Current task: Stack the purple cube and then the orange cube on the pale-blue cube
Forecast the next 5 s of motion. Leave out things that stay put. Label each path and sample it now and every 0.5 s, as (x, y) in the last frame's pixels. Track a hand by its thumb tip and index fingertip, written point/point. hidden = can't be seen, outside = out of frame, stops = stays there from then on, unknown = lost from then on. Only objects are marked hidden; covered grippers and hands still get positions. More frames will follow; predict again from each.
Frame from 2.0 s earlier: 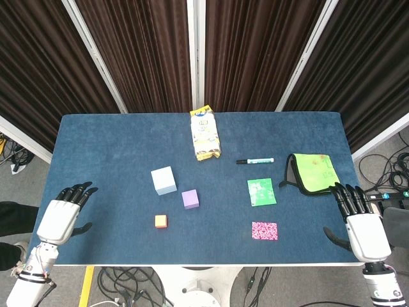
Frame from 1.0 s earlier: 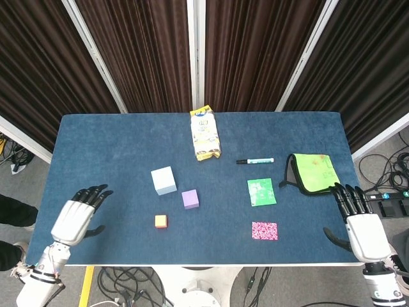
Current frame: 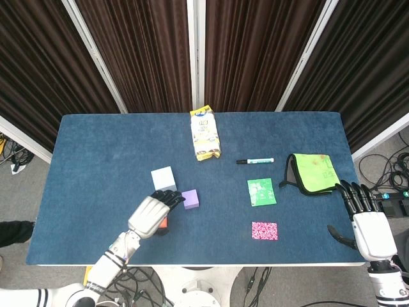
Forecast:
purple cube: (190, 199) (190, 199) hidden (190, 199) (190, 199) (190, 199) (191, 199) (190, 195) (182, 185) (171, 172) (163, 171)
left robot hand: (168, 230)/(185, 199) (183, 228)/(204, 200) (190, 222)/(210, 194) (189, 216)/(208, 188) (187, 212)/(207, 185) (185, 209)/(205, 184) (186, 209)/(206, 184) (185, 206)/(204, 180) (178, 197)/(198, 169) (167, 182)/(186, 155) (160, 182)/(176, 155)
right robot hand: (328, 225)/(336, 184) (331, 224)/(340, 182) (334, 223)/(344, 181) (334, 222)/(344, 180) (334, 222)/(345, 180) (334, 222)/(346, 180) (335, 222)/(346, 180) (334, 222)/(345, 180) (330, 223)/(339, 182) (329, 220)/(337, 179) (330, 219)/(339, 178)

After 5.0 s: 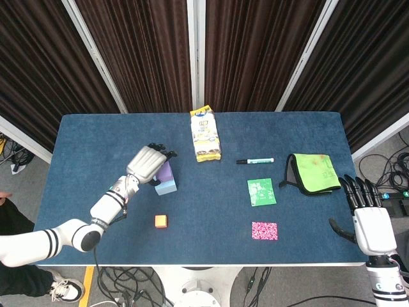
left robot hand: (160, 182)/(176, 155) (158, 184)/(175, 157) (158, 184)/(173, 156) (160, 184)/(175, 157) (160, 186)/(175, 156) (150, 185)/(167, 152) (116, 198)/(128, 169) (112, 231)/(124, 205) (146, 239)/(161, 214) (155, 234)/(167, 212) (157, 232)/(169, 210)

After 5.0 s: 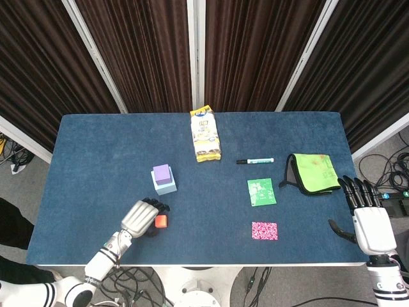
orange cube: (161, 221) (161, 221) (160, 221) (152, 215) (131, 190) (138, 169) (155, 171) (160, 170) stops
left robot hand: (157, 232)/(169, 210) (158, 230)/(170, 209) (157, 229)/(168, 209) (148, 224)/(159, 204) (130, 198)/(138, 178) (138, 178)/(145, 157) (154, 180)/(163, 159) (159, 178)/(167, 158) (161, 178)/(169, 158) (161, 179)/(168, 160) (152, 182)/(164, 152)

